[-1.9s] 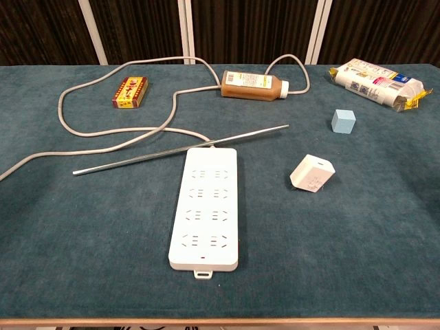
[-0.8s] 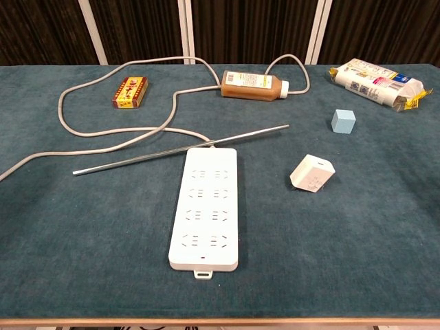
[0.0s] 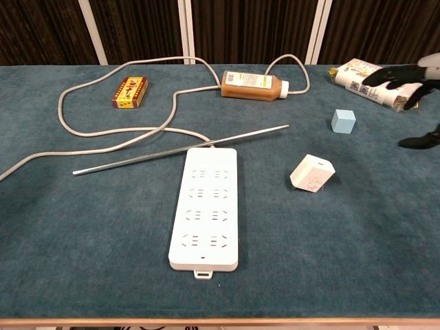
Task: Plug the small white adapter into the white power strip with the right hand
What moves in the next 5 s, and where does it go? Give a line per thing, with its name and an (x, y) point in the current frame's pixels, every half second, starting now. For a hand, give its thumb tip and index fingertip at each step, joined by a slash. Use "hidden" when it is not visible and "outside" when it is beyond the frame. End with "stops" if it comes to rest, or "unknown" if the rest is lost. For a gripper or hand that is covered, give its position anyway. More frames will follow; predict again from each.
small white adapter: (312, 173) (312, 173) (312, 173) (312, 173) (311, 173) (311, 173) (310, 172) (306, 168) (297, 153) (292, 139) (261, 143)
five-fingered robot hand: (399, 144)/(363, 83) (318, 164)/(287, 110) (313, 175)/(284, 125) (315, 180)/(293, 147) (311, 181)/(292, 156) (309, 178)/(296, 160) (307, 177)/(296, 162) (303, 173)/(293, 158) (294, 159)/(284, 143) (286, 145)/(278, 128) (251, 149)/(246, 131)

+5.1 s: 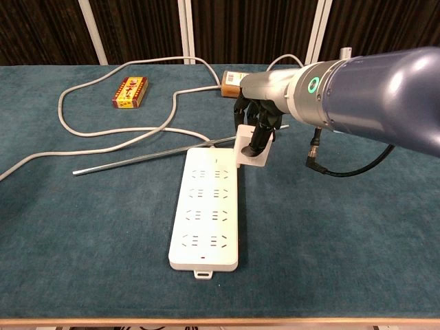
small white adapter: (253, 145) (248, 144) (236, 147) (233, 148) (234, 155) (234, 156) (235, 156) (233, 159) (233, 161) (230, 164) (224, 164)
five-fingered robot hand: (243, 151)/(238, 132) (237, 148)/(233, 131) (226, 153)/(223, 133) (222, 154)/(219, 135) (223, 160)/(219, 140) (223, 162)/(220, 141) (224, 162)/(221, 141) (222, 165)/(219, 144) (222, 167)/(218, 146) (218, 171)/(214, 148) (214, 173)/(210, 148)

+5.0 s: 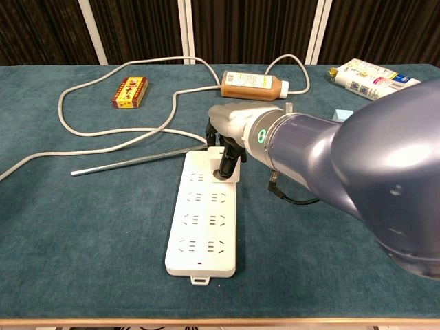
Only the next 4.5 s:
five-fingered robot hand: (214, 173)/(210, 148) (216, 175)/(212, 151) (215, 178)/(211, 153) (215, 180)/(210, 153) (216, 180)/(209, 153) (219, 178)/(207, 151) (230, 181)/(210, 149) (252, 136)/(229, 102) (353, 72)/(328, 2) outside

